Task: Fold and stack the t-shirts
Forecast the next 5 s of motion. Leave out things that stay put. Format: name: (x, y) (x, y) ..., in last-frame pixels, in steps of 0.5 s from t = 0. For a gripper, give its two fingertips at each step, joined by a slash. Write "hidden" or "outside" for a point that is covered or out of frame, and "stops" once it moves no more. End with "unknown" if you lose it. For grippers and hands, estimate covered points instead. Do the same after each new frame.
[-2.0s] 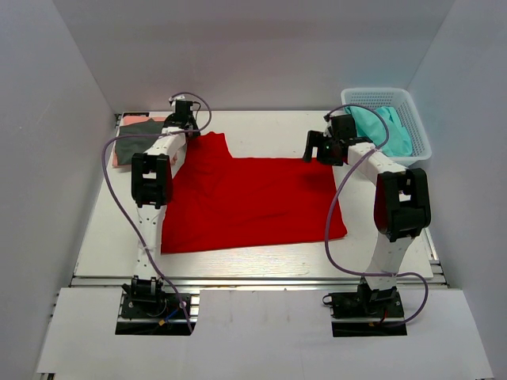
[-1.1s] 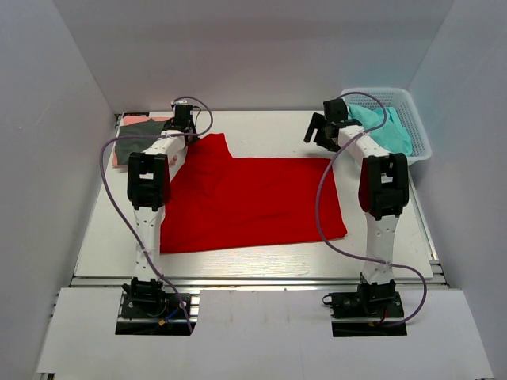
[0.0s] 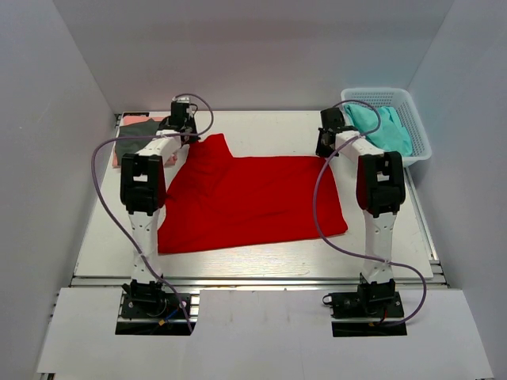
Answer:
red t-shirt: (247, 199) (249, 201) (251, 205) (253, 209) (253, 212) (249, 214) (249, 214) (249, 214) (250, 214) (251, 205) (265, 190)
robot's left gripper: (193, 138)/(193, 138) (189, 137)/(189, 137) (192, 163)/(192, 163) (191, 193)/(191, 193) (183, 218)/(183, 218) (180, 223)/(180, 223) (162, 220)/(186, 208) (188, 201)/(209, 191) (192, 194)/(211, 184) (200, 169)/(218, 161) (244, 132)/(258, 132)
robot's right gripper: (323, 156)/(323, 156) (323, 147)/(323, 147) (324, 154)/(324, 154) (325, 157)/(325, 157) (327, 165)/(327, 165) (330, 177)/(333, 177) (327, 180)/(350, 184) (297, 185)/(319, 182) (314, 203)/(337, 204) (337, 215)/(362, 219) (292, 200)/(310, 198)

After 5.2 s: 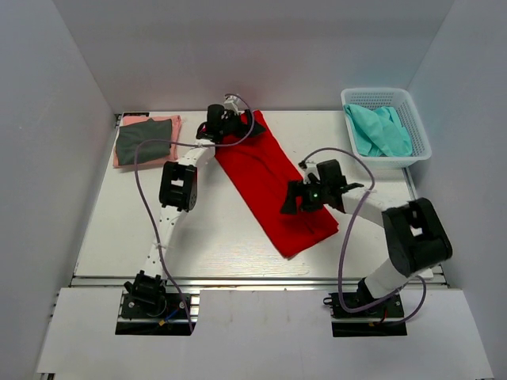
red t-shirt: (273, 184) (255, 190) (253, 189) (253, 189) (253, 189) (253, 189) (253, 189) (252, 182) (251, 169) (252, 160) (252, 157)
robot's left gripper: (253, 129)/(265, 130) (261, 123)/(274, 121) (263, 121)/(275, 121) (246, 70)/(266, 75) (219, 233)/(240, 232) (217, 259)/(234, 259) (223, 257)/(231, 258) (233, 248)/(233, 248) (235, 206)/(235, 206) (230, 170)/(230, 170) (229, 158)/(229, 158)
robot's right gripper: (280, 211)/(297, 208) (249, 228)/(260, 221) (245, 221)/(257, 210) (260, 220)/(277, 211) (274, 249)/(292, 244) (273, 250)/(289, 247) (278, 250)/(285, 249) (286, 246)/(286, 246) (280, 197)/(280, 197) (280, 163)/(280, 163) (275, 154)/(277, 154)

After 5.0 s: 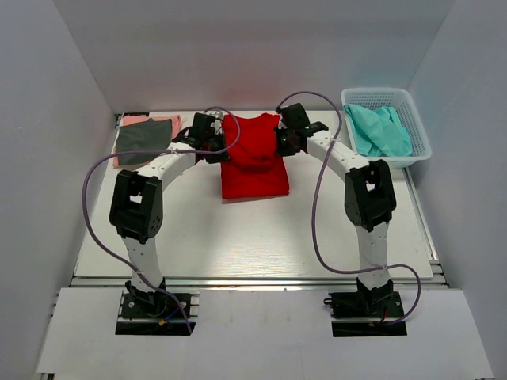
red t-shirt: (252, 157) (252, 157) (252, 157) (252, 157) (250, 161) (252, 183) (252, 179) (251, 174) (250, 169) (249, 165) (249, 164)
robot's left gripper: (229, 159)/(229, 159) (201, 129)/(223, 124) (213, 182)/(233, 178) (223, 193)/(237, 191) (232, 198)/(232, 198) (231, 218)/(231, 218) (226, 190)/(227, 190) (219, 174)/(219, 174) (220, 160)/(220, 160) (219, 153)/(219, 153) (203, 141)/(221, 132)
robot's right gripper: (276, 155)/(277, 155) (271, 126)/(291, 128) (279, 173)/(298, 174) (277, 186)/(292, 190) (282, 195)/(282, 195) (290, 211)/(290, 211) (292, 186)/(292, 186) (284, 166)/(284, 166) (282, 155)/(282, 155) (278, 148)/(278, 148) (269, 132)/(283, 133)

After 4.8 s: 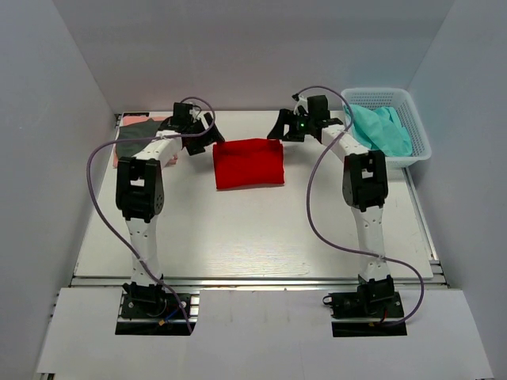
red t-shirt: (249, 164) (249, 164) (248, 162) (247, 161) (247, 161) (248, 161) (249, 161) (233, 151) (196, 132) (163, 122) (152, 128)
robot's left gripper: (205, 149)/(223, 139) (218, 140)/(236, 134) (226, 149)/(242, 142) (222, 145)/(237, 137) (208, 139)/(227, 131) (208, 158)/(227, 151) (226, 162)/(234, 160) (218, 148)/(218, 148) (186, 105)/(186, 105) (148, 101)/(149, 101) (129, 111)/(129, 111)
robot's right gripper: (268, 137)/(282, 138) (269, 135)/(284, 134) (257, 145)/(269, 148) (260, 139)/(271, 144) (272, 130)/(287, 130) (280, 161)/(295, 162) (286, 164)/(302, 165) (295, 167)/(313, 168) stops

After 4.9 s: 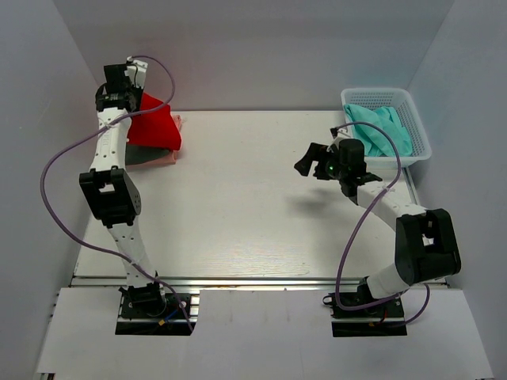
red t-shirt: (153, 125) (146, 135) (144, 137) (142, 138) (142, 138) (142, 138) (143, 140) (141, 140) (135, 138) stops
robot's left gripper: (130, 108)/(131, 108) (109, 123)/(133, 128) (116, 108)/(142, 109) (176, 132)/(176, 132) (188, 155)/(188, 155) (184, 120)/(184, 120) (178, 140)/(178, 140) (183, 148)/(183, 148) (158, 125)/(174, 122) (135, 142)/(156, 136) (212, 159)/(235, 162)

